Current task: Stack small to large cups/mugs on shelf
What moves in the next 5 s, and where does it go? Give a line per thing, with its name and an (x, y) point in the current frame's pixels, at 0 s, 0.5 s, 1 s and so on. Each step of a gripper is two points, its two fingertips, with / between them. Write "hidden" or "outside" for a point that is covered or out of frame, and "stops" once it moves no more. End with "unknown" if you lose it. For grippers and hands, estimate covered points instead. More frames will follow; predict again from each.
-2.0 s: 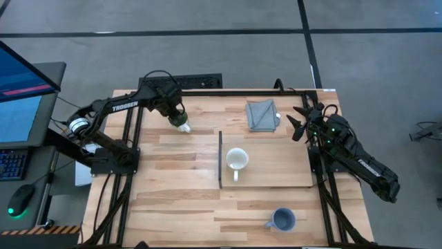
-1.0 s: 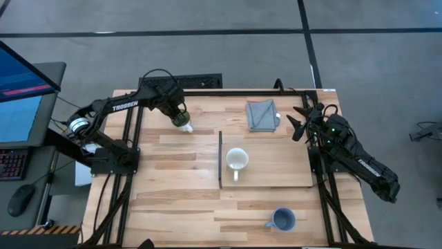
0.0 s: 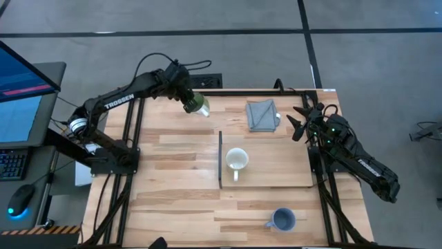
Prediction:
white mug with green interior: (198, 104) (207, 104) (216, 110) (226, 116) (236, 122) stops
robot's left gripper: (193, 95)/(193, 95) (201, 94)/(201, 94) (218, 92)/(218, 92) (230, 103)/(230, 103) (235, 113)/(235, 113) (238, 117)/(238, 117) (237, 117)/(238, 118) (237, 117)/(238, 118) (237, 116)/(238, 119) (237, 114)/(238, 118) (237, 109)/(239, 113)

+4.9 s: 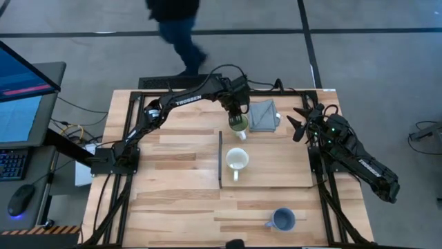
robot's left gripper: (239, 109)/(240, 114) (238, 103)/(239, 108) (231, 79)/(232, 85) (213, 70)/(215, 76) (191, 91)/(194, 96) (181, 107)/(183, 111) (172, 112)/(175, 116) (170, 113)/(173, 117) stops
robot's right gripper: (287, 117)/(293, 110) (287, 117)/(293, 110) (287, 118)/(293, 110) (287, 118)/(293, 110) (287, 117)/(293, 110) (287, 117)/(293, 110) (287, 117)/(293, 110) (287, 116)/(293, 109) (282, 114)/(287, 107) (270, 105)/(274, 97) (253, 107)/(257, 98)

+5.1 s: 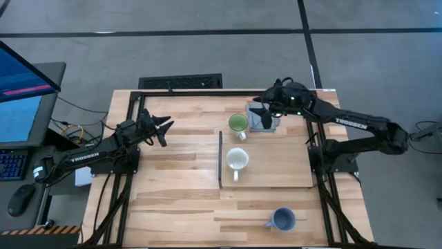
robot's right gripper: (250, 108)/(254, 99) (240, 111)/(243, 102) (241, 119)/(244, 110) (242, 116)/(246, 108) (242, 117)/(246, 109) (242, 119)/(246, 111) (243, 118)/(247, 110) (243, 118)/(247, 110) (243, 118)/(248, 110) (241, 121)/(246, 113) (238, 119)/(243, 112)

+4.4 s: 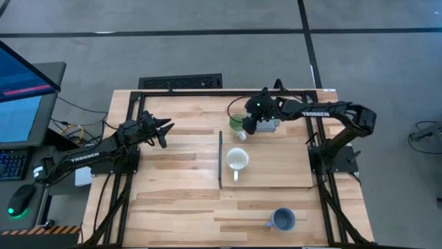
white mug with green interior: (239, 124) (239, 124) (239, 124) (240, 124) (246, 124) (255, 127) (259, 137) (263, 147) (265, 154) (269, 156) (270, 158)
robot's right gripper: (242, 119)/(247, 111) (239, 120)/(243, 112) (240, 117)/(241, 114) (240, 116)/(240, 115) (246, 115)/(246, 114) (255, 118)/(256, 117) (262, 128)/(263, 128) (264, 139)/(264, 138) (267, 143)/(267, 143) (270, 145)/(270, 145) (270, 151)/(270, 150)

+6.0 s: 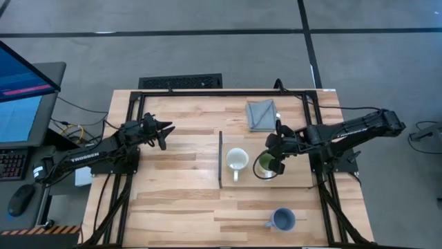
robot's right gripper: (268, 152)/(268, 151) (269, 151)/(269, 151) (268, 151)/(268, 150) (267, 152)/(268, 150) (267, 152)/(268, 150) (266, 154)/(267, 149) (265, 155)/(268, 147) (265, 158)/(268, 148) (265, 158)/(268, 148) (267, 152)/(270, 142) (270, 150)/(274, 140)

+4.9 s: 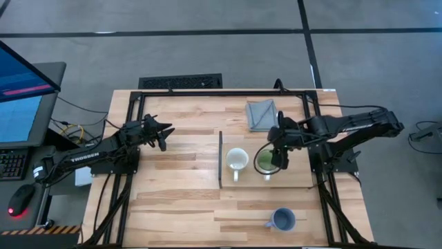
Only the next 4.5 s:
robot's right gripper: (270, 151)/(273, 140) (276, 156)/(282, 147) (282, 177)/(290, 170) (287, 205)/(296, 199) (290, 217)/(299, 212) (289, 218)/(299, 213) (284, 214)/(295, 209) (285, 216)/(294, 212) (288, 214)/(292, 212) (289, 214)/(291, 213)

